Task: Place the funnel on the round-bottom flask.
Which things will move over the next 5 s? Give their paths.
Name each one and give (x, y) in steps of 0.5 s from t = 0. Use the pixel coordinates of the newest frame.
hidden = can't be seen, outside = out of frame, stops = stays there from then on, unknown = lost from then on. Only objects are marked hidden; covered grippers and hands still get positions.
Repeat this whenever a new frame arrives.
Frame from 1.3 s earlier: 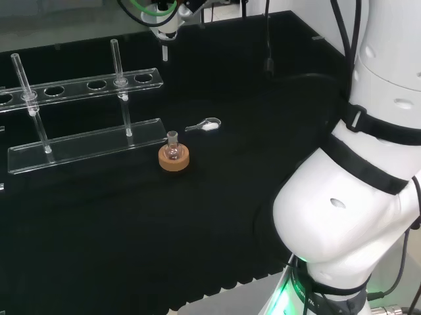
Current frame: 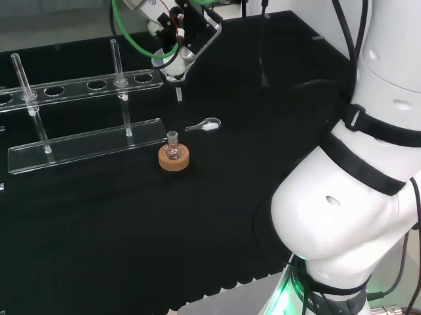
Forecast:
translucent plastic funnel: (174, 70) (169, 94) (166, 102) (165, 104) (167, 105) (169, 108) (170, 112) (170, 118) (170, 121) stops
robot's hand: (182, 63) (177, 84) (170, 98) (170, 95) (173, 97) (175, 99) (176, 104) (176, 110) (176, 115) stops

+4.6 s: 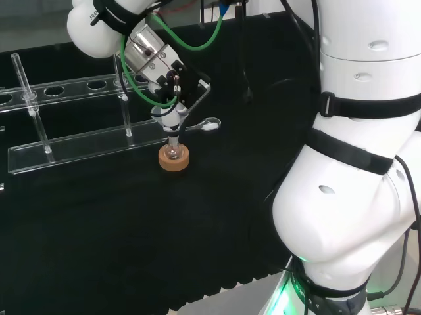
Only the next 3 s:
robot's hand: (177, 116) (177, 118) (175, 116) (172, 114) (165, 117) (163, 111) (157, 94)

